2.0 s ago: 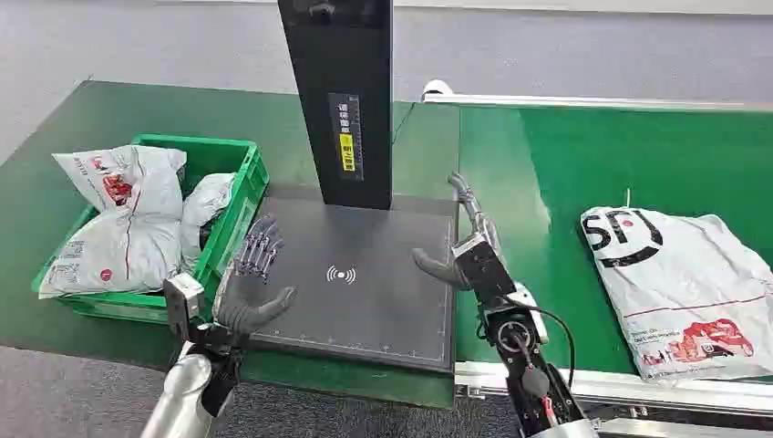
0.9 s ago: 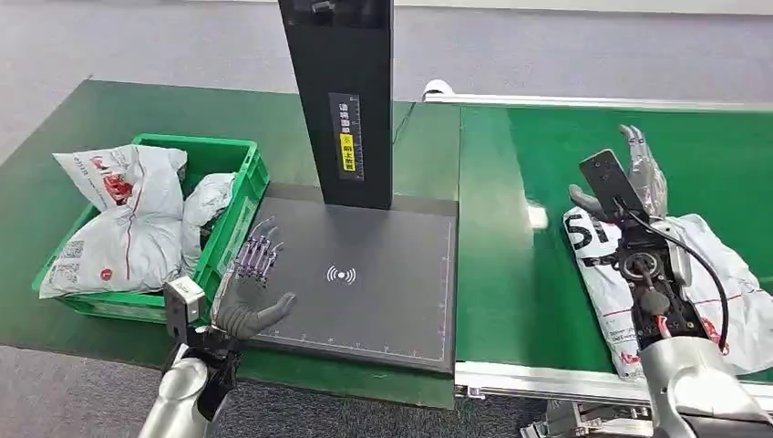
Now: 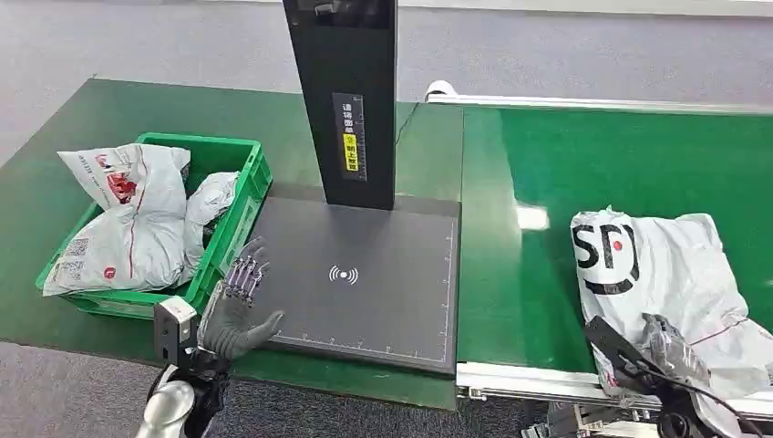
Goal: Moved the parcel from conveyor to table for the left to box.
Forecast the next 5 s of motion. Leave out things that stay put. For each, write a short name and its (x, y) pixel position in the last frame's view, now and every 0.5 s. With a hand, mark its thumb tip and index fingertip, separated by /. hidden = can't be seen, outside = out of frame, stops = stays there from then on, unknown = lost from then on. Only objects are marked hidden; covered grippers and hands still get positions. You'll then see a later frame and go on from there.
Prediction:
white SF plastic parcel: (663, 302) (659, 316) (561, 263) (462, 211) (365, 231) (353, 244) (361, 265) (365, 274) (369, 278) (372, 283) (378, 266)
left robot hand: (281, 313)/(267, 264) (275, 316)/(262, 266) (274, 305)/(255, 250) (272, 294)/(248, 233) (273, 281)/(247, 224) (274, 266)/(249, 213) (273, 262)/(250, 210) (276, 267)/(254, 214) (281, 273)/(259, 219) (285, 279)/(263, 225) (287, 287)/(264, 231)
right robot hand: (620, 358)/(645, 316) (612, 367)/(632, 341) (549, 321)/(563, 289) (486, 275)/(495, 237) (398, 282)/(389, 249) (374, 297)/(357, 268) (377, 307)/(368, 221) (383, 316)/(378, 221) (388, 326)/(388, 235) (394, 335)/(397, 249) (417, 288)/(443, 213)

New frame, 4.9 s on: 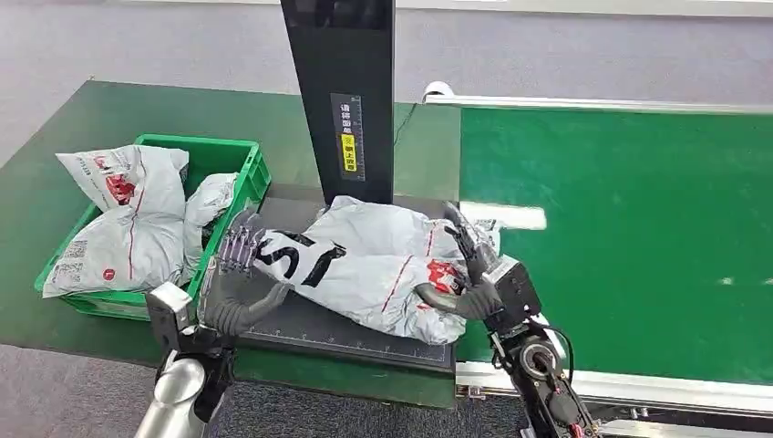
white SF plastic parcel: (377, 266) (380, 266) (379, 275) (379, 271) (379, 267) (379, 256) (365, 230) (301, 201) (193, 194) (138, 197) (144, 205)
left robot hand: (285, 286)/(262, 230) (292, 295)/(269, 236) (302, 299)/(287, 237) (336, 287)/(332, 240) (370, 276)/(377, 244) (364, 268)/(366, 242) (337, 262)/(336, 238) (278, 250)/(276, 225) (194, 225)/(184, 205) (144, 218)/(129, 202) (158, 231)/(145, 217)
right robot hand: (418, 288)/(444, 213) (413, 290)/(438, 214) (412, 315)/(417, 233) (407, 310)/(418, 226) (402, 305)/(420, 219) (421, 296)/(451, 208) (441, 288)/(480, 201) (450, 291)/(491, 208) (455, 306)/(498, 223) (457, 315)/(502, 229) (452, 312)/(496, 225)

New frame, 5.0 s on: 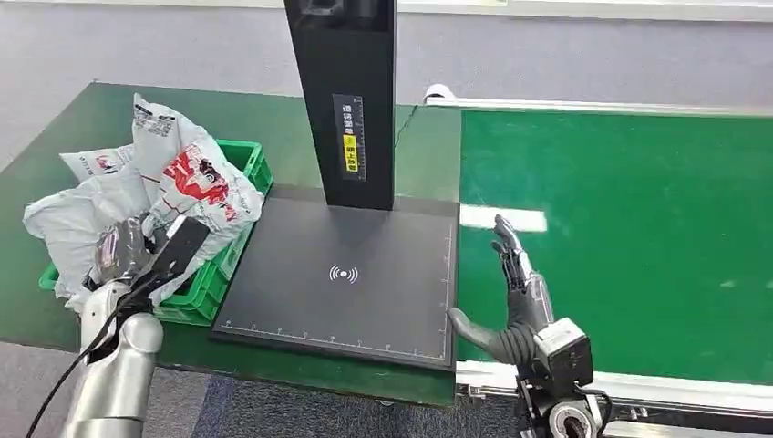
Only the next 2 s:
left robot hand: (158, 231)/(145, 217) (155, 230)/(128, 180) (114, 259)/(50, 225) (153, 279)/(99, 233) (248, 284)/(243, 206)
right robot hand: (452, 312)/(496, 225) (447, 304)/(492, 219) (442, 299)/(485, 214) (444, 291)/(486, 211) (451, 282)/(493, 212)

